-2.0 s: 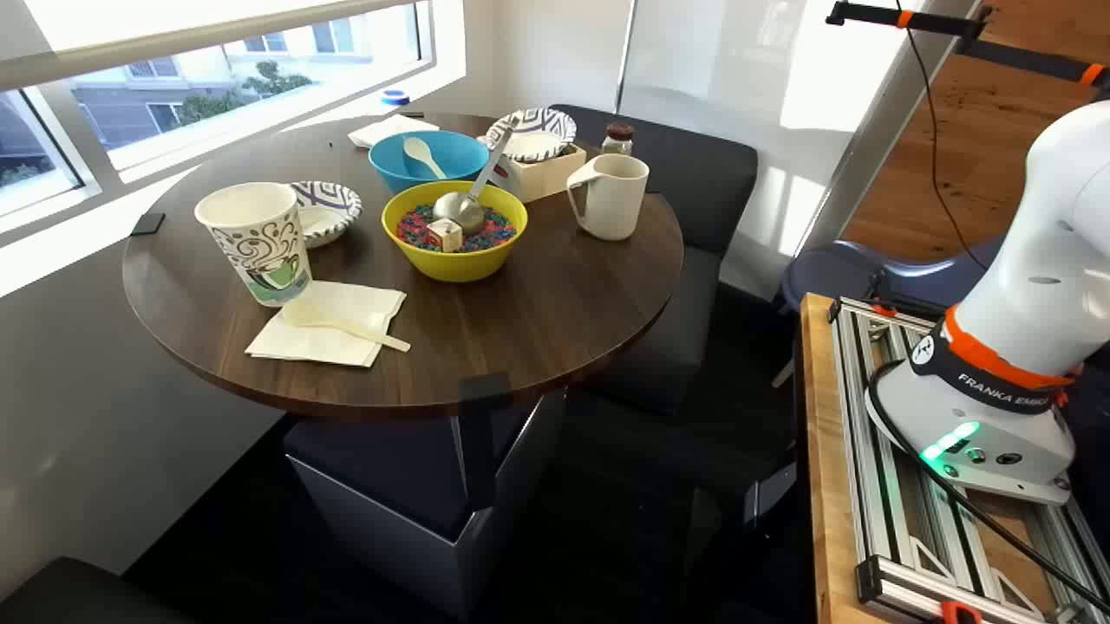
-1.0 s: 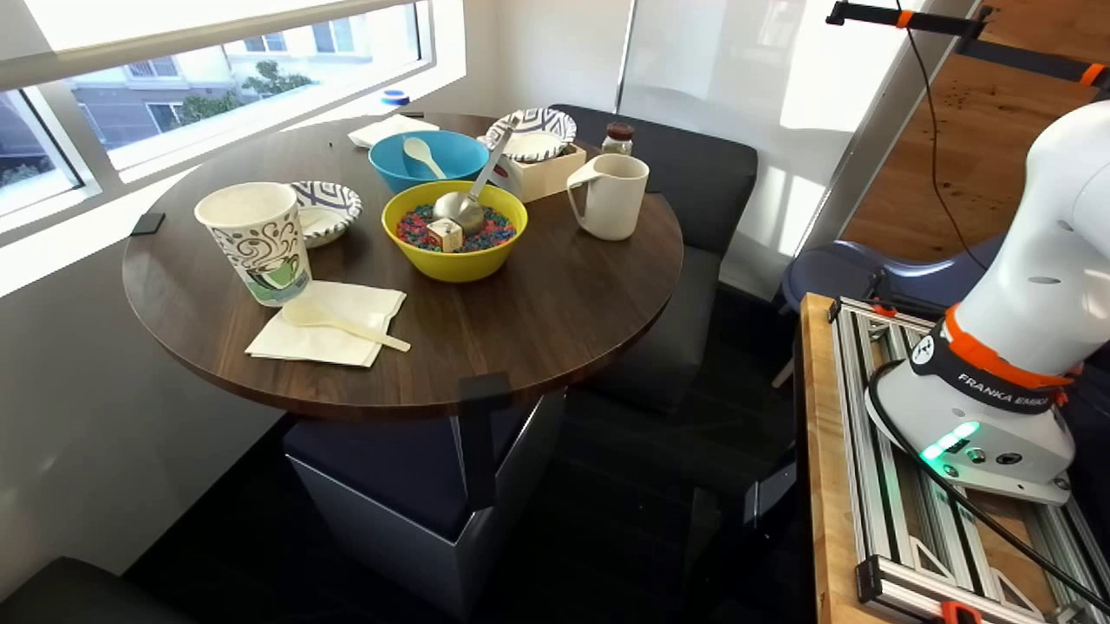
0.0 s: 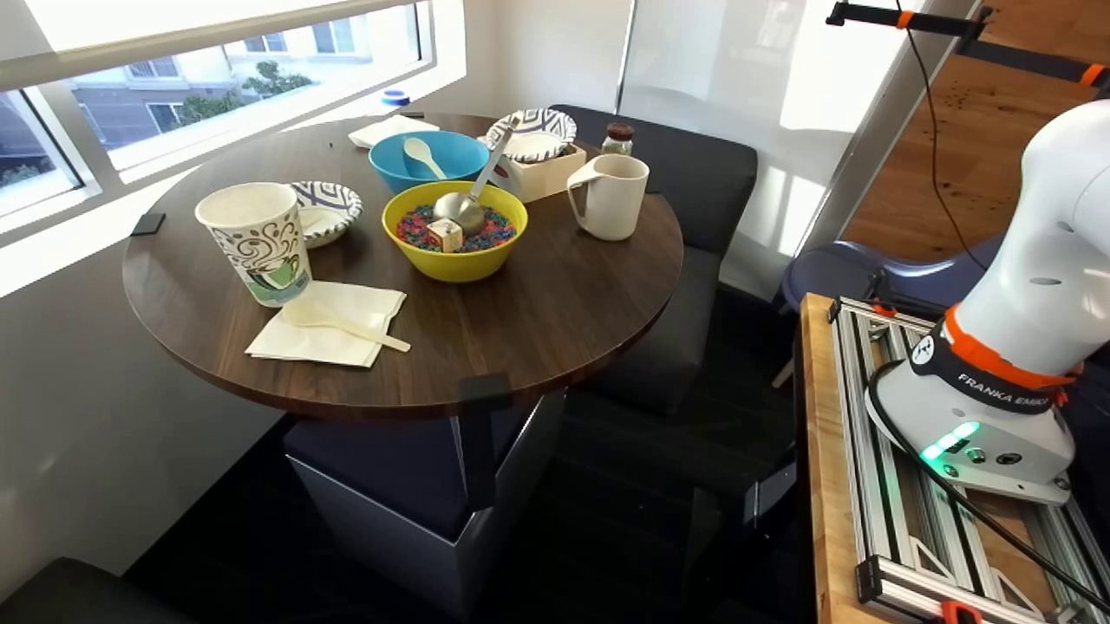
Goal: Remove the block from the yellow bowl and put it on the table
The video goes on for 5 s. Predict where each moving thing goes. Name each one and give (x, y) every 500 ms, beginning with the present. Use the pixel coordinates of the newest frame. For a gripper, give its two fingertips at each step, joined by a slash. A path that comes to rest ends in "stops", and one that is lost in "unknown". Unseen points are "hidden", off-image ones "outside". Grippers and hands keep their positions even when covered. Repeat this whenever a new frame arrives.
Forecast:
gripper: outside (478, 93)/(421, 115) (488, 139)/(437, 163) (483, 137)/(431, 160) (471, 179)/(420, 206) (460, 211)/(429, 229) (455, 219)/(431, 232) (455, 223)/(435, 234) (458, 222)/(430, 237) (465, 220)/(433, 237) (462, 229)/(443, 239)

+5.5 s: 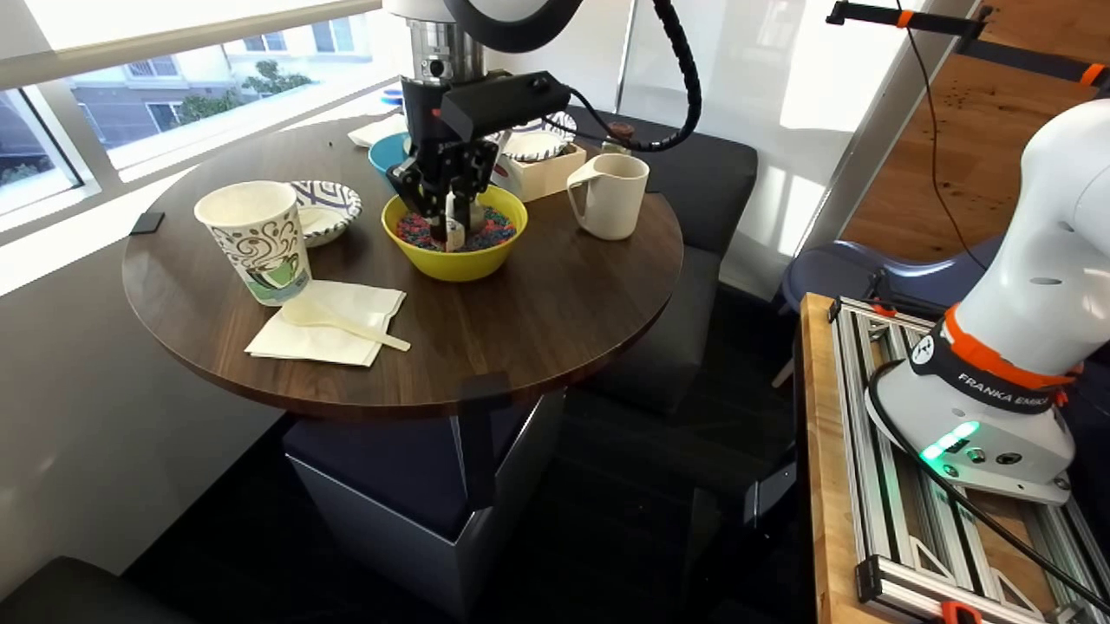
small wooden letter block: (447, 234) (456, 203) (501, 172) (496, 190) (482, 188) (478, 179) (467, 142) (489, 96) (532, 128) (536, 149) (539, 169)
gripper: (461, 228)/(442, 239) (469, 196)/(450, 206) (516, 163)/(497, 171) (513, 179)/(493, 184) (495, 182)/(473, 186) (492, 170)/(470, 174) (481, 133)/(460, 141) (502, 86)/(478, 92) (544, 123)/(521, 125) (565, 149)/(543, 149) (563, 162)/(541, 163)

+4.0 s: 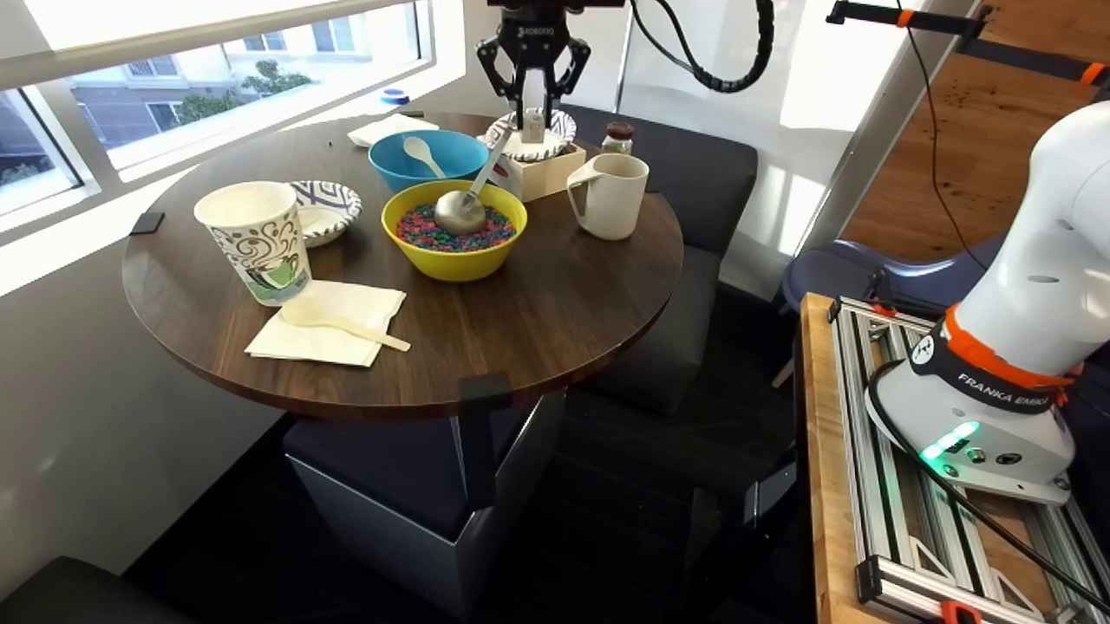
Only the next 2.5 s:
small wooden letter block: (532, 128) (536, 149) (539, 169) (539, 189) (538, 201) (538, 204)
gripper: (544, 123)/(521, 125) (565, 149)/(543, 149) (563, 162)/(541, 163) (549, 186)/(529, 189) (549, 196)/(531, 201) (557, 185)/(518, 198)

